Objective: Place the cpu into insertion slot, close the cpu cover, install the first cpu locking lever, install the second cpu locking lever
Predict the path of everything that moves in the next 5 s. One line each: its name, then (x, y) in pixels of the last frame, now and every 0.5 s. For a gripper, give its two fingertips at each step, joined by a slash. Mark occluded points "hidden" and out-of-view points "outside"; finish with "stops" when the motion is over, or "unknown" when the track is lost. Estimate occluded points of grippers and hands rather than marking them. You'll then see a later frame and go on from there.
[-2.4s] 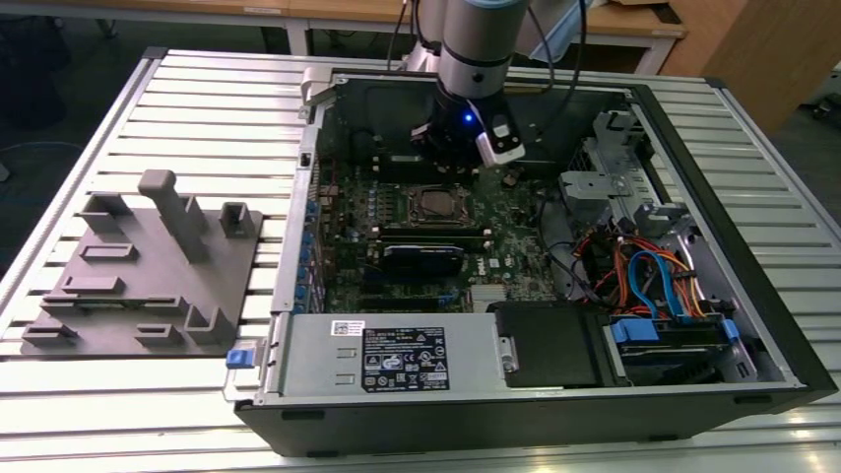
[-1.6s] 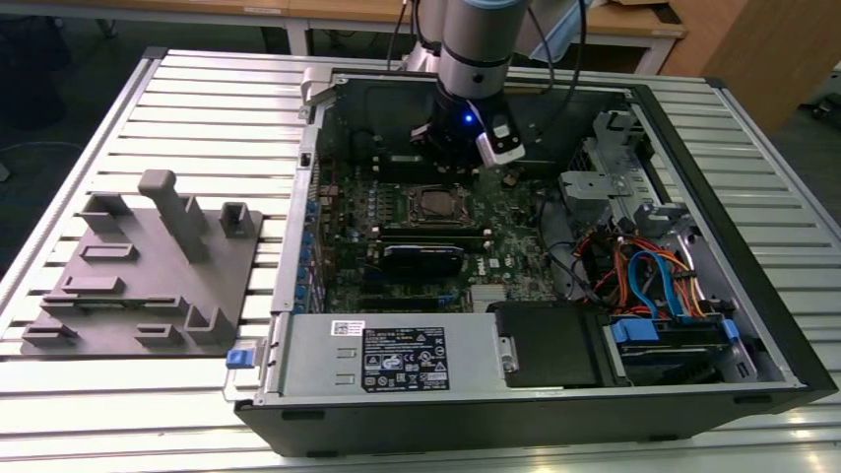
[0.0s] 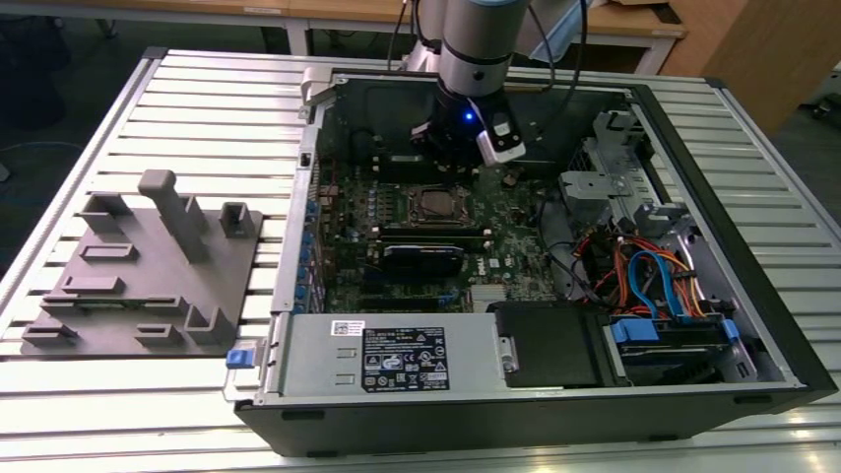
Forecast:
second metal CPU locking lever: (460, 202) (460, 202) (460, 202) (460, 202) (460, 202) (460, 202) (460, 202) (458, 202) (456, 202) (448, 209) (444, 212)

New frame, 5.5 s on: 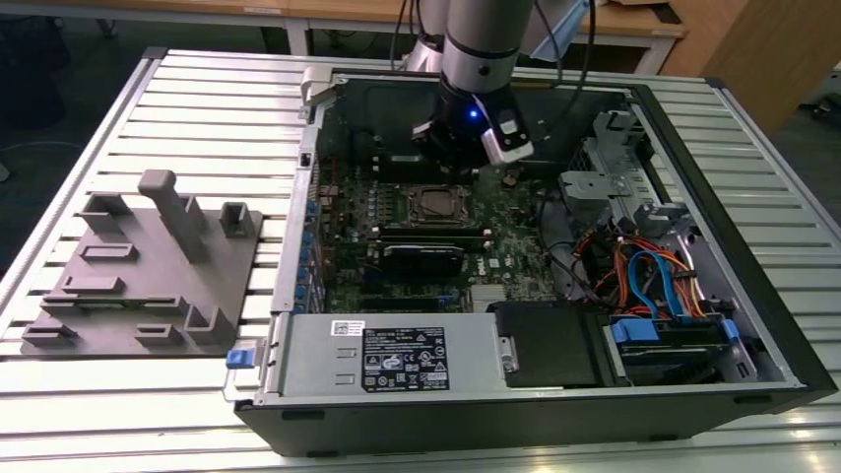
gripper: (449, 190)/(449, 190) (450, 189)/(450, 189) (450, 190)/(450, 190) (450, 193)/(450, 193) (451, 197)/(451, 197) (451, 200)/(451, 200) (451, 201)/(451, 201) (451, 201)/(451, 201) (451, 202)/(451, 202) (452, 205)/(452, 205) (452, 209)/(452, 209)

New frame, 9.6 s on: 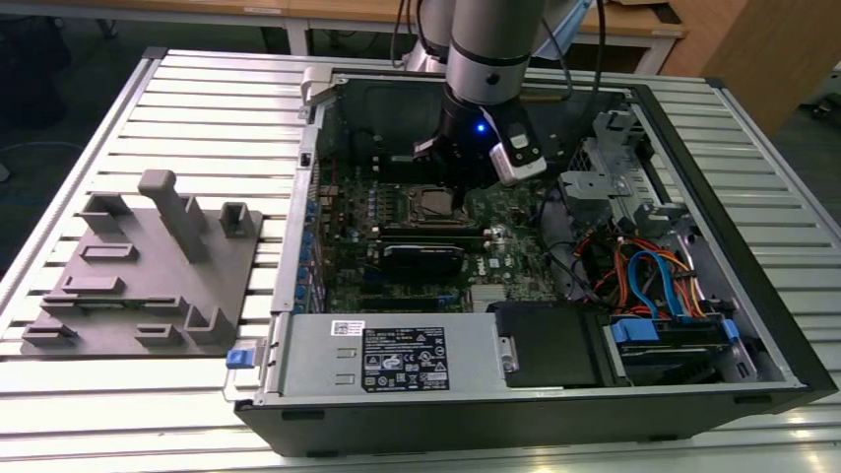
gripper: (454, 213)/(454, 213) (454, 214)/(454, 214) (454, 217)/(454, 217) (454, 217)/(454, 217) (454, 217)/(454, 217) (454, 217)/(454, 217) (449, 217)/(449, 217) (449, 218)/(448, 218) (447, 221)/(447, 221) (438, 221)/(437, 221) (433, 223)/(433, 223)

